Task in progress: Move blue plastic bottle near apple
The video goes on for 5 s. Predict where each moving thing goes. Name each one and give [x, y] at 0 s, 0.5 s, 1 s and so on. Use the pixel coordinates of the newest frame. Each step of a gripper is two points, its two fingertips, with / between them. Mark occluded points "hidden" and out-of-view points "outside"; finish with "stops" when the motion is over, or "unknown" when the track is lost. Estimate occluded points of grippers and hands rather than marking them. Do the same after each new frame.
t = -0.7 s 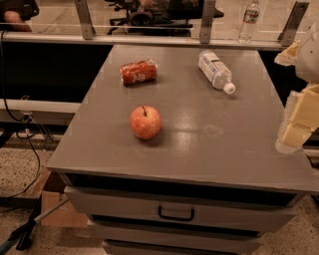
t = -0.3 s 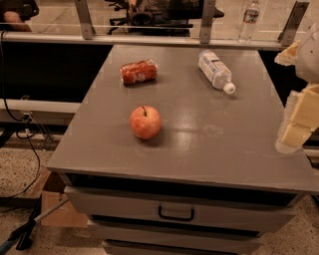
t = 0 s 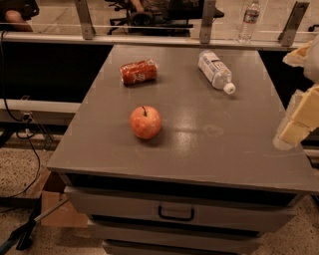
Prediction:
robot gripper: [280, 144]/[285, 60] [272, 132]/[299, 66] [262, 122]/[297, 69] [251, 115]/[288, 70] [240, 110]/[280, 71] [228, 105]/[267, 69] [216, 100]/[254, 68] [208, 93]/[241, 67] [209, 83]/[226, 68] [214, 82]/[226, 70] [223, 83]/[233, 70]

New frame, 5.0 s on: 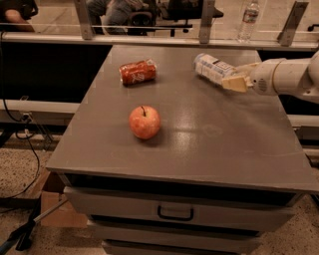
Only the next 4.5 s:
clear plastic bottle with blue and white label: [219, 72] [216, 84] [211, 95] [206, 104] [203, 109] [200, 115] [198, 121] [198, 124] [199, 127] [199, 128]
robot gripper: [223, 83]/[233, 70] [224, 96]/[232, 81] [222, 107]/[229, 91] [219, 116]/[225, 100] [217, 121]/[223, 104] [215, 126]/[220, 109] [214, 130]/[218, 113] [217, 132]/[224, 111] [227, 128]/[244, 99] [239, 117]/[269, 84]

